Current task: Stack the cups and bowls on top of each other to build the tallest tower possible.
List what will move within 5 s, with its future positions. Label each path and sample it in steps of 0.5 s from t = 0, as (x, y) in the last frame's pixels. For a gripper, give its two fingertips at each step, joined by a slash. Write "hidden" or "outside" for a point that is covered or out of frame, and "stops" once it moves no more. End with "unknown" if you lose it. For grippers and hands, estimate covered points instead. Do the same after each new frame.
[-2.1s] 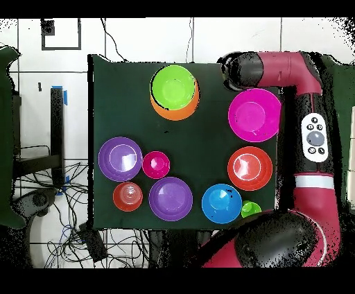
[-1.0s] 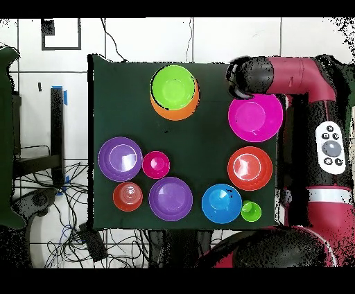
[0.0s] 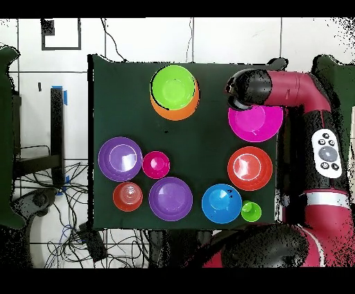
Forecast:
gripper: (236, 88)/(246, 92) (229, 89)/(239, 93) (228, 91)/(238, 95) (232, 94)/(243, 98) (236, 94)/(246, 99) (236, 94)/(246, 99) (236, 94)/(246, 99) (235, 96)/(244, 101) (231, 99)/(240, 103) (234, 105)/(236, 106) (236, 104)/(237, 105)

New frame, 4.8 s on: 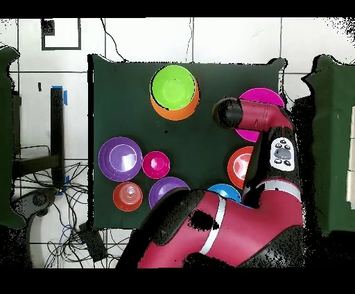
large magenta bowl: (260, 115) (254, 121) (250, 123) (244, 125) (235, 130) (227, 128) (219, 111) (208, 94) (191, 86) (179, 83) (171, 79)
gripper: (236, 105)/(237, 106) (237, 104)/(237, 104) (237, 103)/(237, 103) (231, 104)/(231, 104) (222, 109)/(222, 109) (217, 102)/(217, 103) (213, 80)/(214, 80) (203, 59)/(203, 59) (186, 57)/(186, 57) (177, 56)/(177, 56) (170, 52)/(170, 52)

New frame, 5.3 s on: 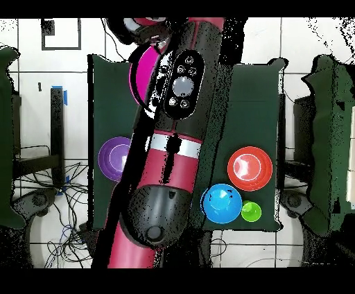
large magenta bowl: (166, 77) (162, 74) (162, 75) (164, 75) (172, 73) (180, 71) (183, 69) (182, 68) (182, 68) (180, 69) (178, 70)
gripper: (166, 51)/(166, 51) (162, 52)/(162, 52) (161, 54)/(161, 54) (163, 54)/(163, 54) (172, 51)/(172, 51) (184, 46)/(184, 47) (186, 43)/(186, 43) (185, 41)/(185, 41) (186, 40)/(186, 40) (183, 40)/(183, 40) (181, 42)/(181, 43)

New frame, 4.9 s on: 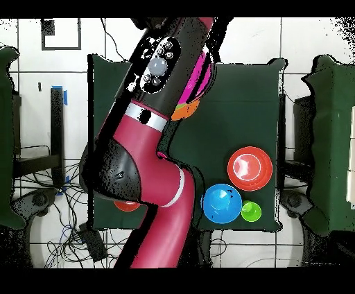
large magenta bowl: (178, 70) (177, 70) (176, 69) (172, 69) (171, 71) (171, 71) (171, 72) (172, 73) stops
gripper: (181, 42)/(181, 43) (181, 42)/(181, 43) (178, 41)/(179, 41) (176, 41)/(176, 41) (175, 43)/(175, 44) (175, 44)/(175, 44) (176, 44)/(176, 44) (176, 46)/(176, 46) (177, 48)/(177, 48) (177, 49)/(177, 50) (176, 51)/(176, 51)

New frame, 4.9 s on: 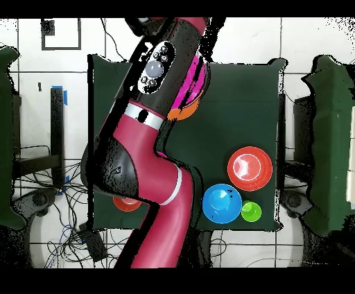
large magenta bowl: (172, 75) (173, 75) (174, 73) (176, 71) (176, 71) (176, 74) (175, 75) (174, 75) (176, 76) (177, 79) (174, 82)
gripper: (176, 50)/(176, 51) (176, 51)/(177, 51) (180, 45)/(180, 46) (181, 44)/(182, 44) (181, 44)/(181, 44) (181, 48)/(181, 48) (179, 49)/(179, 49) (179, 49)/(179, 50) (181, 50)/(181, 50) (182, 52)/(182, 53) (179, 56)/(179, 56)

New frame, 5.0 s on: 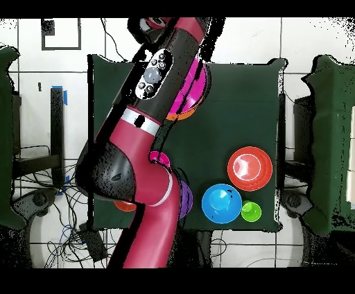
large magenta bowl: (174, 83) (173, 85) (176, 87) (177, 88) (178, 85) (176, 86) (171, 87) (164, 89) (161, 90) (165, 92) (168, 93)
gripper: (178, 56)/(178, 56) (179, 59)/(179, 59) (181, 61)/(181, 62) (182, 61)/(182, 62) (183, 59)/(183, 59) (183, 59)/(183, 59) (179, 60)/(179, 60) (168, 63)/(168, 63) (167, 64)/(167, 64) (172, 66)/(172, 66) (177, 65)/(177, 65)

